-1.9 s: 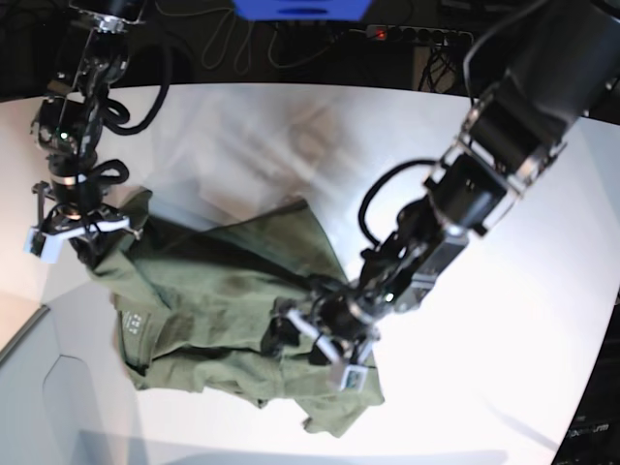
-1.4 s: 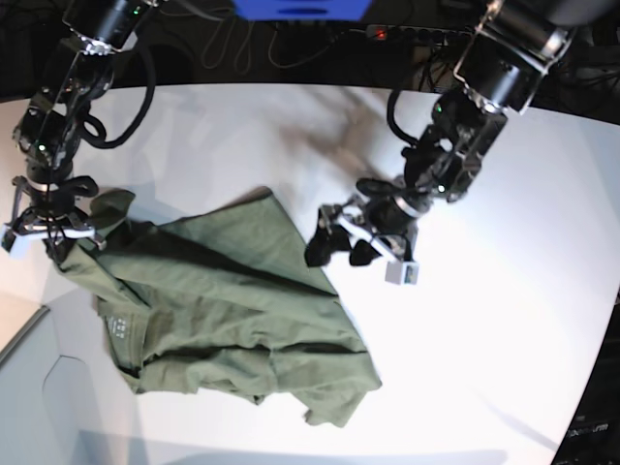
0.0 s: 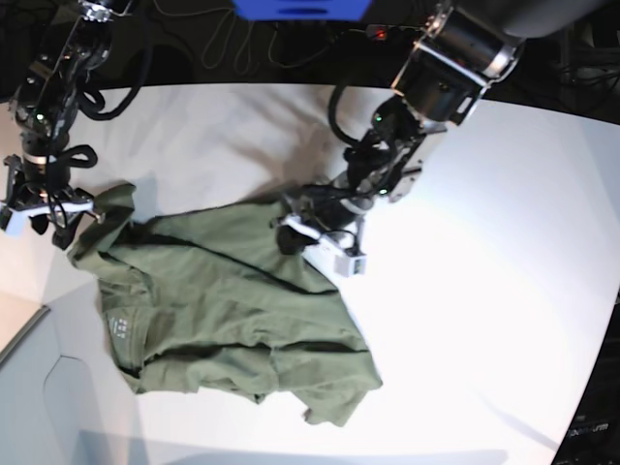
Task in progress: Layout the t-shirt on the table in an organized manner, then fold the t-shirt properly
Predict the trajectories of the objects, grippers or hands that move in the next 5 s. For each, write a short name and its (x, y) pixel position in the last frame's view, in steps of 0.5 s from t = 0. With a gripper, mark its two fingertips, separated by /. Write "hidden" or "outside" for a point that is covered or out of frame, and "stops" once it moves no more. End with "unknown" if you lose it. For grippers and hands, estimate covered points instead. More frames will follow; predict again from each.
green t-shirt: (229, 310) (293, 282) (314, 265) (318, 262) (318, 262) (279, 251) (269, 249) (269, 249) (283, 246) (325, 243) (314, 249)
robot's left gripper: (294, 247)/(292, 247) (417, 265)/(416, 265) (454, 219)/(433, 227) (478, 215)/(455, 227) (491, 217)/(469, 230) (509, 221)/(487, 235) (474, 223)/(442, 244) (399, 236)/(362, 251) (411, 230)/(409, 231) (482, 267)/(481, 267) (319, 328)/(317, 327)
robot's right gripper: (65, 247)/(46, 233) (124, 261)/(101, 252) (286, 231)/(249, 234) (274, 212)/(239, 218) (209, 254)/(207, 254) (68, 252)/(67, 251) (65, 248)/(42, 236) (120, 243)/(92, 233) (161, 220)/(132, 215) (206, 204)/(179, 203) (206, 203)/(179, 202)

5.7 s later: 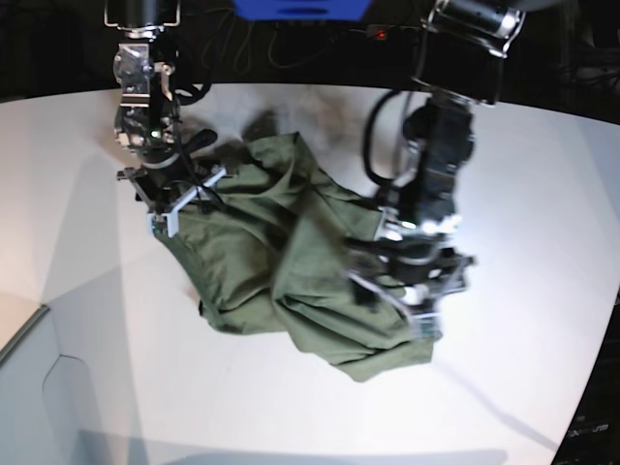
robot's left gripper: (421, 300)/(372, 304) (436, 281)/(397, 295) (419, 277)/(380, 291) (392, 294)/(392, 294) (427, 288)/(412, 297) (414, 268)/(388, 290) (382, 283)/(382, 284) (435, 287)/(435, 287) (518, 234)/(514, 239) (412, 255)/(391, 279) (414, 266)/(413, 267)

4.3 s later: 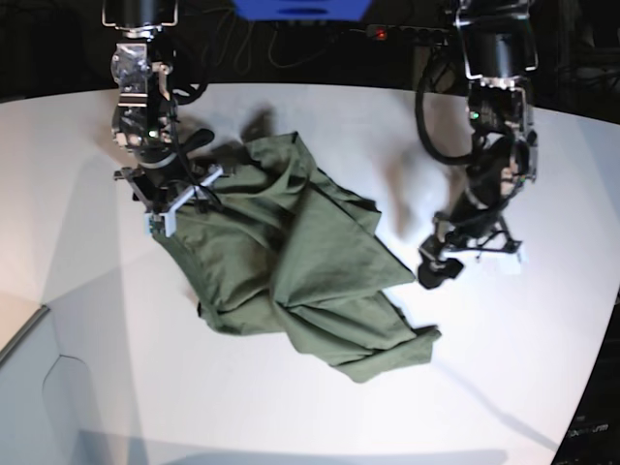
green t-shirt: (294, 257) (294, 257) (312, 253) (331, 250) (335, 246) (337, 239) (333, 243) (333, 242) (333, 241) (333, 239) (332, 234)
robot's left gripper: (448, 253)/(426, 279) (400, 260)/(388, 273) (461, 268)/(461, 269) (544, 207)/(544, 207) (549, 185)/(549, 185) (561, 189)/(561, 190) (582, 181)/(582, 182) (576, 180)/(575, 180) (574, 175)/(573, 176) (574, 175)/(573, 176) (571, 163)/(571, 164)
robot's right gripper: (204, 210)/(176, 209) (204, 209)/(176, 208) (204, 210)/(176, 209) (182, 259)/(152, 259) (213, 296)/(173, 292) (180, 294)/(178, 294) (115, 327)/(114, 326) (111, 340)/(80, 326) (218, 238)/(178, 237) (273, 161)/(234, 165) (226, 138)/(224, 138)

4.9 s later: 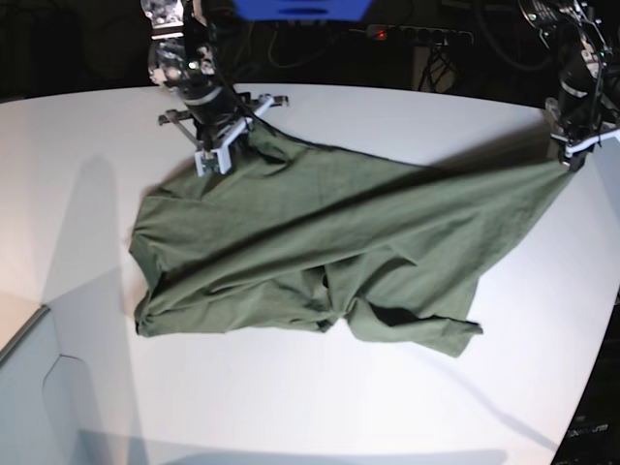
green t-shirt: (333, 237) (328, 221) (323, 204) (322, 201) (322, 201) (322, 201) (316, 201) (311, 202) stops
robot's left gripper: (572, 166)/(572, 167) (567, 146)/(567, 147) (548, 114)/(547, 114) (550, 103)/(545, 123) (574, 192)/(563, 215) (527, 185)/(512, 206) (552, 162)/(540, 184) (546, 168)/(534, 190) stops
robot's right gripper: (244, 145)/(242, 145) (163, 116)/(161, 116) (89, 116)/(88, 115) (110, 164)/(99, 163) (120, 263)/(93, 259) (146, 299)/(121, 294) (110, 281)/(108, 281) (72, 271)/(65, 268) (73, 299)/(40, 289) (99, 244)/(66, 240) (166, 283)/(126, 291)

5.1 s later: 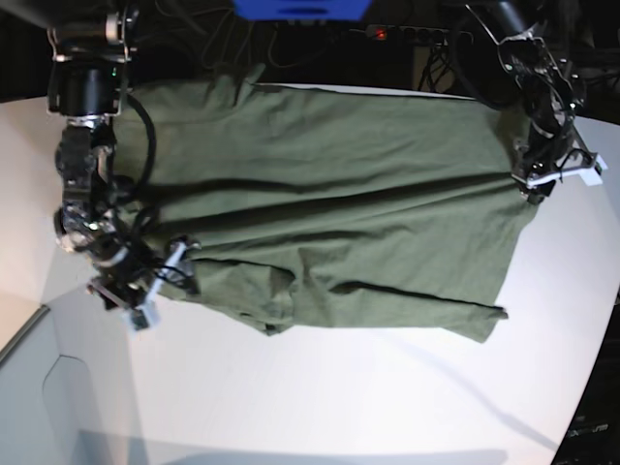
green t-shirt: (310, 201) (310, 201) (310, 201) (310, 201) (310, 201) (309, 204) (307, 217) (313, 225) (313, 225) (313, 225) (318, 227)
robot's left gripper: (542, 171)/(531, 193) (543, 171)/(531, 193) (543, 171)/(531, 193) (545, 171)/(533, 193) (545, 171)/(533, 193) (545, 171)/(533, 193) (545, 171)/(533, 193) (552, 179)/(538, 205) (537, 239)/(515, 265) (485, 278)/(485, 278) (533, 258)/(532, 258)
robot's right gripper: (195, 291)/(157, 305) (259, 273)/(228, 301) (304, 275)/(273, 304) (296, 282)/(265, 302) (294, 289)/(284, 296) (270, 322)/(269, 322) (152, 431)/(151, 431) (151, 431)/(120, 428) (140, 358)/(137, 358) (154, 291)/(152, 291) (147, 270)/(146, 270)

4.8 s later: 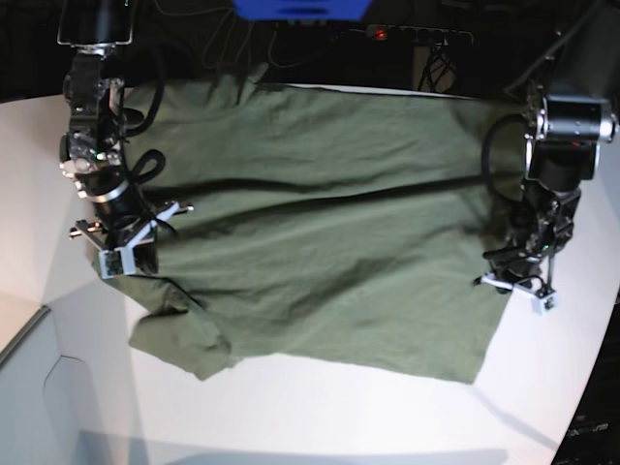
green t-shirt: (316, 227) (321, 228) (327, 229) (327, 229) (327, 229) (328, 229) (329, 229) (325, 236) (320, 240) stops
robot's left gripper: (504, 273)/(504, 273) (538, 254)/(537, 254) (538, 254)/(538, 254) (539, 251)/(538, 251) (539, 247)/(539, 247) (540, 277)/(537, 278) (537, 199)/(534, 201) (535, 194)/(532, 196) (509, 240)/(507, 242) (528, 221)/(525, 223) (588, 163)/(565, 186)
robot's right gripper: (154, 270)/(152, 270) (151, 286)/(150, 286) (156, 324)/(155, 324) (155, 304)/(154, 304) (95, 322)/(94, 322) (126, 318)/(125, 318) (143, 291)/(142, 291) (142, 298)/(141, 298) (115, 346)/(113, 345) (104, 343)/(93, 339) (114, 294)/(85, 286)

